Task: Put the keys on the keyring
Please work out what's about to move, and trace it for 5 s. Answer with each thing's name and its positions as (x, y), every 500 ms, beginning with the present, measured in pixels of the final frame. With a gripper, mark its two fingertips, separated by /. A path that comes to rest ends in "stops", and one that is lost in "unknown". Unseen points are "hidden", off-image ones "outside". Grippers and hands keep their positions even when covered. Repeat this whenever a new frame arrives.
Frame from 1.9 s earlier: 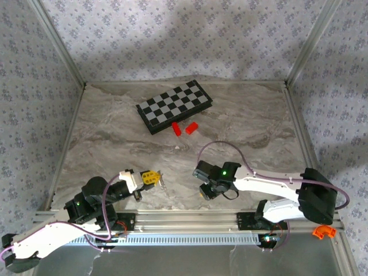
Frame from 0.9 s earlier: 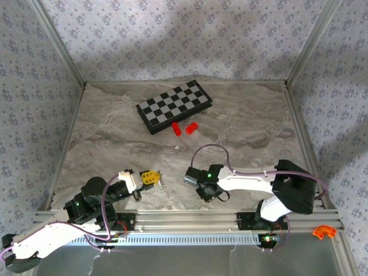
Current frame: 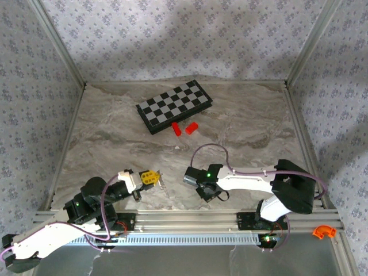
metal keyring holder: (163, 184) (163, 183) (163, 183) (163, 183) (163, 183) (164, 184) (169, 187) (173, 190) (175, 191) (177, 190) (176, 188)
key with yellow tag: hidden hidden hidden hidden hidden hidden (199, 183) (193, 186) (187, 186) (183, 185) (181, 184)
robot's left gripper: (159, 175)/(159, 175) (159, 175)/(159, 175) (159, 175)/(159, 175) (159, 175)/(159, 175) (159, 175)/(159, 175) (159, 175)/(159, 175) (163, 178)/(163, 178) (173, 182)/(173, 183) (174, 183)/(174, 183) (175, 182)/(175, 182) (175, 179)/(175, 179)
robot's right gripper: (209, 194)/(212, 192) (208, 194)/(213, 191) (209, 194)/(212, 192) (210, 194)/(213, 191) (211, 193)/(212, 192) (209, 189)/(210, 189) (200, 181)/(200, 181) (190, 184)/(190, 184) (186, 185)/(186, 184) (184, 183)/(184, 183) (182, 181)/(182, 181)

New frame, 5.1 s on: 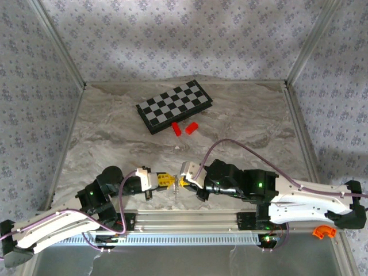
metal keyring holder: (176, 188) (174, 187) (174, 187) (174, 187) (175, 187) (177, 187) (181, 188) (182, 189) (183, 189) (183, 186) (183, 183)
robot's left gripper: (175, 179)/(175, 179) (174, 179)/(174, 179) (174, 179)/(174, 179) (174, 179)/(174, 179) (174, 179)/(174, 179) (176, 179)/(176, 179) (179, 179)/(179, 179) (181, 179)/(181, 179) (182, 178)/(182, 178) (181, 174)/(181, 174) (182, 173)/(182, 173)
robot's right gripper: (182, 181)/(182, 181) (182, 181)/(182, 181) (181, 181)/(181, 181) (181, 181)/(181, 180) (179, 181)/(179, 181) (180, 181)/(180, 181) (184, 181)/(184, 181) (186, 182)/(186, 181) (186, 181)/(186, 181) (188, 178)/(188, 178) (188, 178)/(188, 177)

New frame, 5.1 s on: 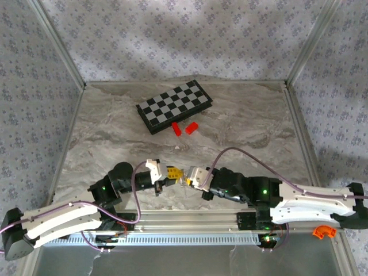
metal keyring holder: (183, 182) (181, 187) (181, 190) (180, 190) (181, 189) (181, 190) stops
robot's left gripper: (182, 172)/(182, 172) (179, 177)/(179, 177) (180, 180)/(180, 180) (180, 180)/(180, 180) (180, 180)/(180, 180) (180, 180)/(180, 180) (181, 180)/(181, 181) (179, 174)/(180, 181) (182, 178)/(183, 185) (183, 181)/(184, 185) (183, 183)/(183, 183)
robot's right gripper: (188, 179)/(189, 176) (194, 182)/(197, 172) (186, 183)/(187, 177) (182, 182)/(183, 177) (182, 182)/(183, 178) (183, 182)/(184, 179) (183, 182)/(183, 182) (187, 183)/(187, 183) stops

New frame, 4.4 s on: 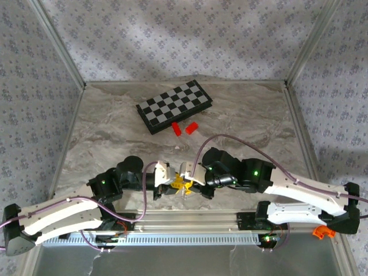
key with yellow tag: (187, 189) (186, 188) (186, 187) (186, 186) (186, 184) (186, 184) (187, 184) (187, 185) (187, 185) (186, 183) (184, 182)
robot's left gripper: (183, 181)/(184, 184) (184, 183)/(184, 183) (182, 180)/(182, 180) (183, 178)/(183, 178) (183, 177)/(183, 177) (182, 176)/(182, 179) (182, 176)/(183, 181) (183, 178)/(184, 181) (185, 180)/(185, 180) (183, 177)/(183, 177) (181, 177)/(181, 177)
robot's right gripper: (187, 185)/(187, 185) (186, 185)/(186, 184) (185, 184)/(185, 180) (183, 182)/(184, 176) (186, 179)/(186, 179) (186, 179)/(186, 179) (187, 180)/(188, 180) (187, 181)/(187, 181) (187, 182)/(187, 182) (185, 181)/(186, 173) (189, 178)/(191, 169)

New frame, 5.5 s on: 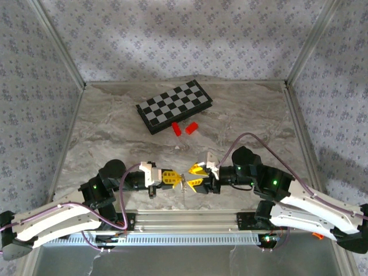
robot's right gripper: (188, 183)/(189, 172) (186, 182)/(187, 172) (184, 180)/(185, 176) (187, 179)/(187, 179) (187, 180)/(187, 180) (187, 181)/(187, 181) (188, 181)/(188, 181) (188, 181)/(189, 181) (189, 181)/(190, 175) (190, 180)/(190, 176) (191, 179)/(191, 178)

